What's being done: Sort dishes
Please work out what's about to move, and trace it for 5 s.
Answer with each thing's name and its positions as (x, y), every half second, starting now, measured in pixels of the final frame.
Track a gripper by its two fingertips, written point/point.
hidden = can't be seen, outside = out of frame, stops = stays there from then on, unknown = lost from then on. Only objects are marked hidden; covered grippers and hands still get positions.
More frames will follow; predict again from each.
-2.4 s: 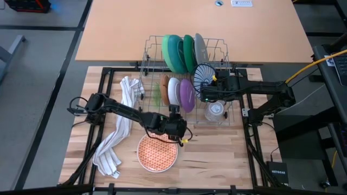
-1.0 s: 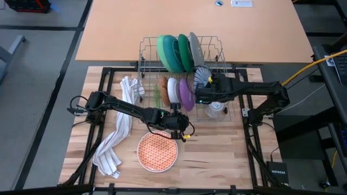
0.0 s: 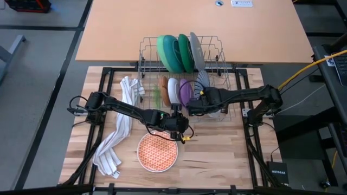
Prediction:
blue striped plate: (202, 88) (200, 91) (198, 94) (196, 94) stops
robot's left gripper: (185, 117)/(185, 119) (184, 121)/(184, 122) (185, 123)/(185, 125) (185, 119)/(184, 122) (185, 120)/(184, 122) (184, 117)/(184, 122) (184, 117)/(184, 125) (184, 117)/(184, 125) (163, 128)/(162, 137) (139, 145)/(140, 155) (132, 148)/(133, 157)
robot's right gripper: (204, 106)/(207, 106) (202, 108)/(204, 108) (202, 110)/(204, 109) (202, 115)/(205, 115) (203, 115)/(205, 115) (203, 115)/(206, 114) (203, 113)/(206, 113) (203, 112)/(206, 112) (201, 113)/(203, 113) (185, 131)/(187, 130) (180, 148)/(183, 148)

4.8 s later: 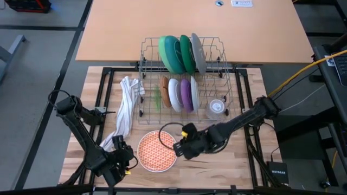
robot's left gripper: (131, 146)/(133, 155) (136, 147)/(136, 156) (140, 146)/(139, 154) (141, 146)/(139, 154) (143, 147)/(140, 155) (146, 146)/(143, 153) (151, 147)/(147, 153) (154, 146)/(150, 153) stops
robot's right gripper: (180, 143)/(182, 142) (177, 153)/(179, 152) (176, 153)/(178, 153) (175, 151)/(178, 151) (180, 148)/(182, 148) (178, 147)/(180, 148) (177, 148)/(179, 148) (175, 149)/(177, 149) (173, 154)/(175, 154) (171, 150)/(173, 150) (167, 154)/(169, 153)

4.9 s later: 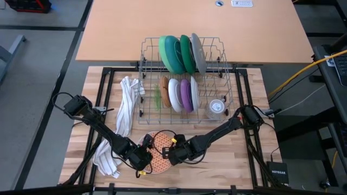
orange patterned plate: (157, 153) (155, 154) (152, 154) (150, 153) (157, 147) (163, 135) (181, 108) (190, 89) (217, 68) (215, 81) (213, 85)
white plate: (156, 153) (154, 154) (152, 155) (149, 155) stops
robot's left gripper: (155, 146)/(152, 153) (156, 146)/(152, 153) (154, 147)/(151, 154) (152, 147)/(150, 152) (143, 148)/(142, 152) (138, 147)/(137, 149) (138, 144)/(138, 146) (139, 142)/(138, 144) (140, 139)/(140, 140) (145, 129)/(145, 130) (147, 125)/(147, 126)
robot's right gripper: (168, 151)/(170, 151) (167, 156)/(167, 156) (164, 155)/(164, 155) (163, 155)/(163, 155) (169, 148)/(169, 148) (178, 137)/(178, 137) (198, 112)/(198, 112) (210, 95)/(210, 95) (232, 76)/(232, 76) (232, 89)/(232, 89) (225, 93)/(225, 93)

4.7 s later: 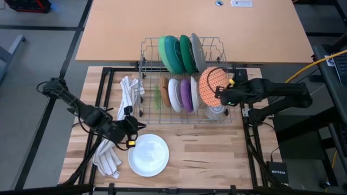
orange patterned plate: (214, 87) (212, 84) (213, 80) (215, 79) (214, 82) (214, 83) (211, 85) (209, 86) stops
robot's left gripper: (146, 126)/(146, 127) (147, 125)/(147, 126) (147, 125)/(147, 126) (146, 125)/(146, 126) (147, 126)/(147, 126) (152, 125)/(152, 126) (157, 122)/(157, 122) (159, 122)/(159, 122) (160, 122)/(160, 123) stops
robot's right gripper: (227, 92)/(227, 92) (225, 90)/(225, 90) (225, 85)/(225, 85) (227, 84)/(227, 84) (226, 87)/(226, 87) (224, 91)/(224, 91) (221, 94)/(221, 94) (219, 98)/(219, 98) stops

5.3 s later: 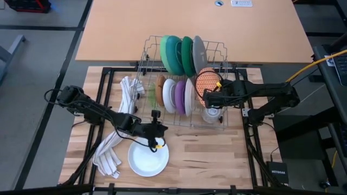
robot's left gripper: (168, 127)/(168, 127) (179, 124)/(179, 125) (179, 119)/(178, 125) (182, 122)/(182, 124) (183, 120)/(183, 120) stops

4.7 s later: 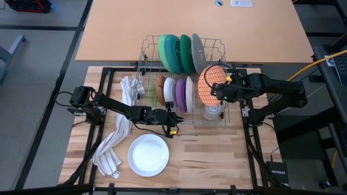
orange patterned plate: (212, 86) (212, 86) (211, 87) (213, 87) (214, 87) (213, 87) (212, 87) (209, 87) (207, 88) (204, 88) (202, 89)
robot's right gripper: (222, 95)/(222, 95) (221, 96)/(221, 96) (220, 97)/(220, 97) (225, 96)/(225, 96) (224, 97)/(224, 97) (223, 98)/(223, 98) (221, 98)/(221, 98) (215, 99)/(215, 99) (209, 105)/(210, 105) (206, 107)/(206, 107) (203, 107)/(204, 107)

